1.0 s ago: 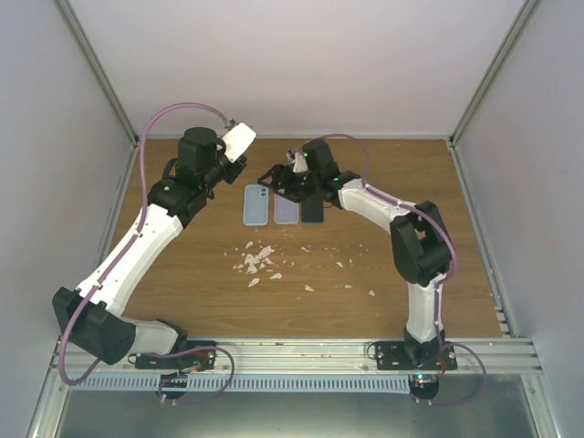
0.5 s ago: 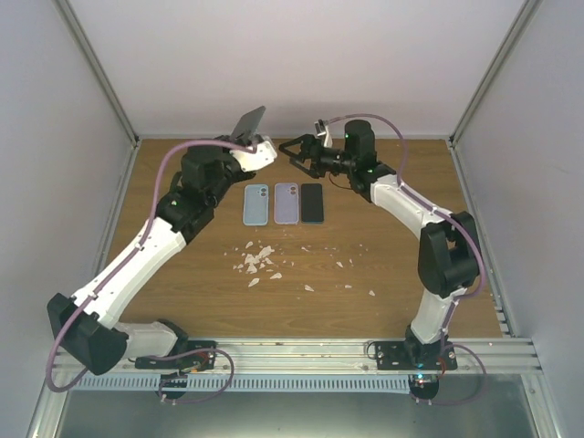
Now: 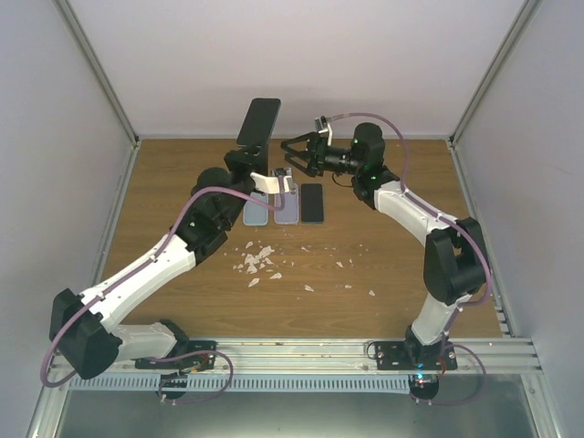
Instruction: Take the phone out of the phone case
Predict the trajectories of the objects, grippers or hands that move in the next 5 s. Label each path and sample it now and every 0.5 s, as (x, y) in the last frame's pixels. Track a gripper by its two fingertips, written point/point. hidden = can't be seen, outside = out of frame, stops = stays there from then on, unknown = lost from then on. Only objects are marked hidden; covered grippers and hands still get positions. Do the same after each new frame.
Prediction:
black phone: (259, 122) (264, 124) (268, 129) (271, 133) (274, 135) (286, 136) (309, 138) (335, 154) (346, 181) (346, 197) (344, 202)
robot's left gripper: (265, 140)/(265, 142) (271, 144)/(271, 145) (273, 147)/(273, 149) (279, 152)/(279, 153) (282, 154)/(282, 156) (280, 148)/(279, 168) (270, 151)/(275, 182) (256, 141)/(275, 175) (252, 149)/(276, 180) stops
robot's right gripper: (282, 145)/(286, 157) (284, 141)/(285, 152) (286, 135)/(287, 145) (277, 134)/(279, 143) (278, 142)/(279, 145) (291, 145)/(291, 147) (313, 146)/(313, 147) (342, 162)/(343, 162) (351, 189)/(352, 190) (350, 205)/(351, 206) (348, 207)/(349, 208)

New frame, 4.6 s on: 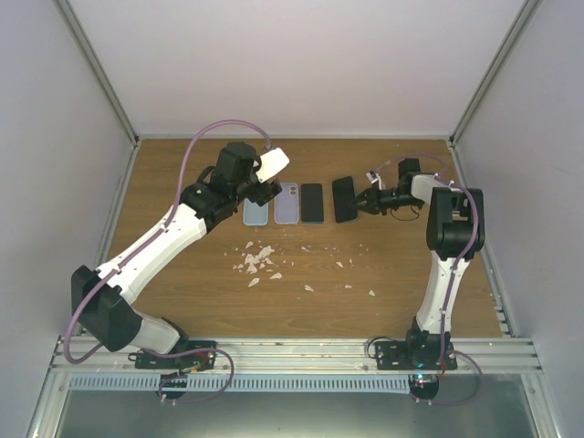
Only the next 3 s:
robot's left gripper: (252, 150)/(276, 180) (253, 151)/(277, 181) (254, 152)/(278, 182) (254, 152)/(278, 182) (253, 148)/(278, 178) (229, 126)/(260, 153) (194, 120)/(229, 138)
robot's right gripper: (349, 205)/(350, 206) (348, 207)/(349, 208) (346, 202)/(353, 211) (346, 199)/(358, 211) (348, 201)/(362, 213) (353, 185)/(368, 192) (370, 167)/(392, 163)

